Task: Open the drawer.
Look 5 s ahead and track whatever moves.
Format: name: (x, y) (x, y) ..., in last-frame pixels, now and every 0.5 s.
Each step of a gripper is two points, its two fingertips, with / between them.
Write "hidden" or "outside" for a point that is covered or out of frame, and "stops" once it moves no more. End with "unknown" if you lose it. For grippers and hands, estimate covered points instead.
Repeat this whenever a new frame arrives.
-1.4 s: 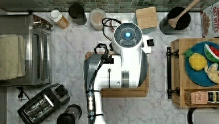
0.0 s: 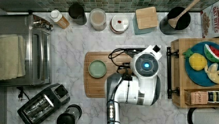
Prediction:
wooden drawer with black handle: (196, 73) (196, 73) (196, 73) (196, 73) (196, 73) (196, 73) (196, 73) (196, 73) (196, 73) (188, 73) (166, 73)
gripper: (146, 65)/(129, 65) (169, 68)/(153, 68) (179, 71)/(162, 70) (179, 68)/(162, 68) (175, 68)/(159, 69) (172, 74)/(157, 73) (172, 72)/(157, 71) (171, 72)/(157, 71) (171, 72)/(157, 70) (164, 71)/(151, 67) (140, 69)/(126, 68)

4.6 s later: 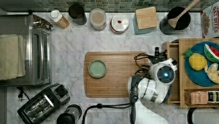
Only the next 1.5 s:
wooden drawer with black handle: (186, 73) (165, 73) (161, 73) (161, 73)
gripper: (160, 71)/(147, 67) (137, 69)/(123, 69) (135, 69)/(121, 69) (135, 69)/(121, 69)

